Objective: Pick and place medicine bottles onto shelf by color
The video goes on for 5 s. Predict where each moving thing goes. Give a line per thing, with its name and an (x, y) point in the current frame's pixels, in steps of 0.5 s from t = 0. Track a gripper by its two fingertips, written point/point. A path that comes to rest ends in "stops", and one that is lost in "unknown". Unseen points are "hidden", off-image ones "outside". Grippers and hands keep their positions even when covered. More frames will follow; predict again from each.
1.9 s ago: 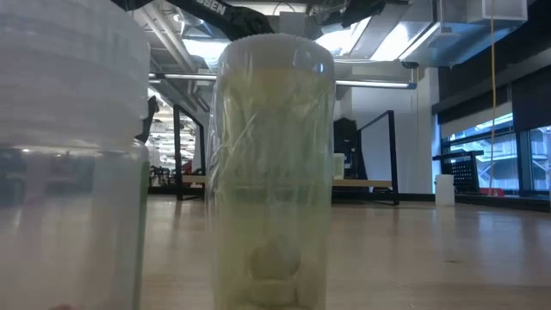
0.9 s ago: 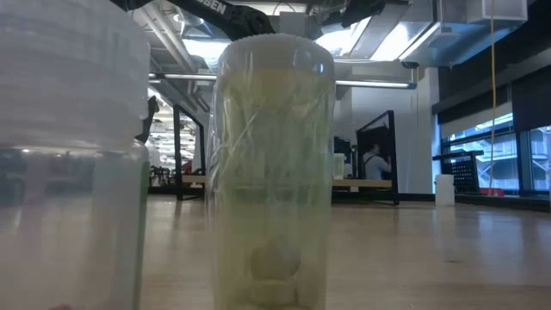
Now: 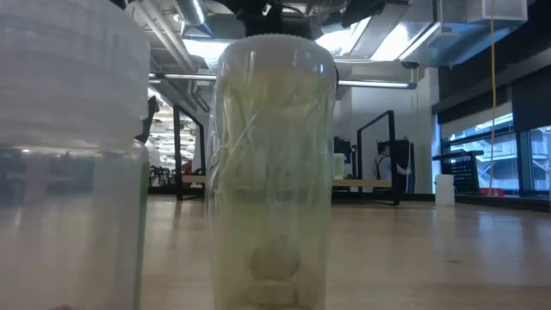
robot's left gripper: (259, 123)/(259, 127) (248, 120)/(248, 120) (246, 137)/(246, 137) (257, 142)/(257, 142) (252, 158)/(252, 158) (254, 158)/(254, 158) (246, 154)/(246, 154) (247, 154)/(247, 154) (249, 153)/(249, 153) (256, 153)/(256, 153) (259, 155)/(259, 155)

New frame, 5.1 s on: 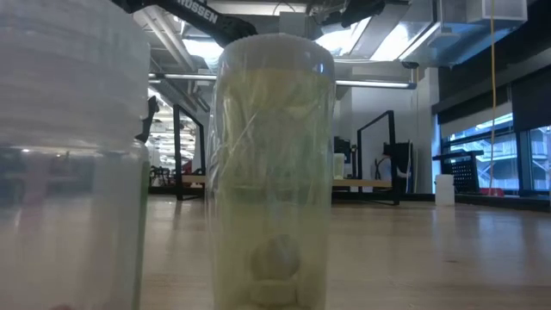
robot's left gripper: (260, 155)/(260, 155) (260, 154)/(260, 154) (257, 124)/(257, 124) (250, 65)/(250, 65) (224, 43)/(224, 43) (207, 7)/(207, 7) outside stops
robot's right gripper: (341, 21)/(342, 27) (341, 21)/(342, 27) (341, 21)/(342, 27) (337, 16)/(339, 23) (373, 15)/(366, 24) (431, 14)/(423, 27) outside/(446, 7) outside/(444, 10) (514, 4)/(497, 34) outside outside

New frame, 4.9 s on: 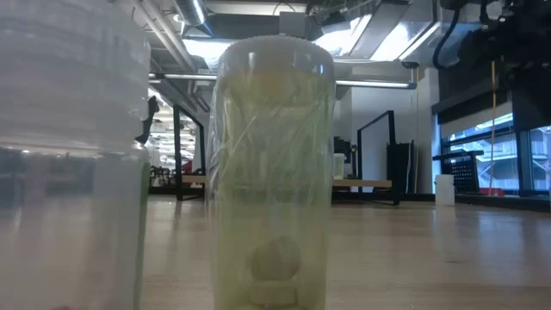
white medicine bottle: hidden hidden hidden hidden hidden hidden (537, 177) (461, 113) (388, 73) hidden hidden
robot's right gripper: outside outside/(537, 127) outside outside outside outside (546, 177)/(546, 181) (445, 97)/(454, 107) (377, 59)/(385, 68) (326, 62)/(332, 68) (306, 108)/(311, 110)

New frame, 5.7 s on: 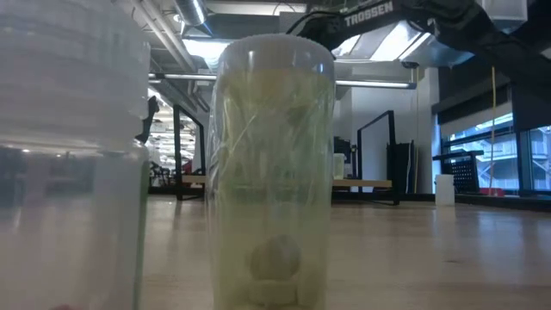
robot's left gripper: outside outside outside outside outside outside outside outside (64, 10)/(64, 10) (36, 2)/(36, 2) outside
robot's right gripper: (301, 151)/(304, 150) (296, 152)/(299, 153) (297, 155)/(301, 155) (298, 162)/(302, 161) (298, 161)/(303, 158) (300, 133)/(306, 133) (295, 73)/(300, 77) (300, 9)/(301, 20) outside outside outside

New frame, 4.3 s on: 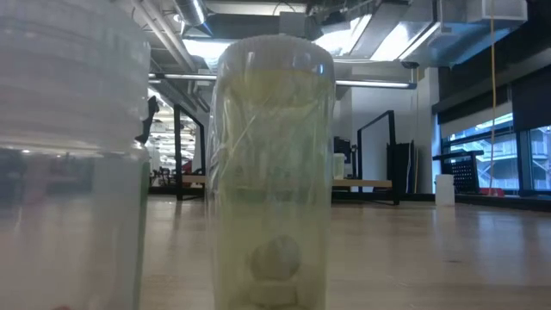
robot's left gripper: (48, 8)/(48, 8) outside outside (44, 13)/(45, 11) (36, 36)/(37, 29) (41, 81)/(33, 68) (42, 124)/(42, 118) (39, 148)/(44, 149) (40, 161)/(38, 165) (36, 168)/(29, 176) (36, 169)/(31, 175)

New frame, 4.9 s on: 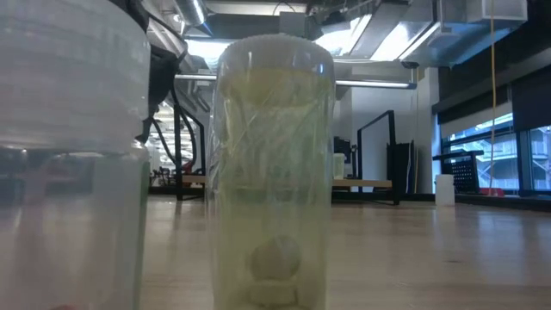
clear bottle with pink pills: hidden hidden hidden hidden (160, 30) (221, 54) hidden hidden hidden hidden hidden
robot's left gripper: (36, 168)/(30, 175) (35, 170)/(32, 173) (36, 156)/(32, 158) (85, 80)/(85, 76) (158, 30)/(162, 23) (214, 50)/(216, 46) (215, 92)/(217, 91) (217, 101)/(219, 100) (220, 117)/(221, 117) (222, 138)/(222, 139) (225, 138)/(224, 139)

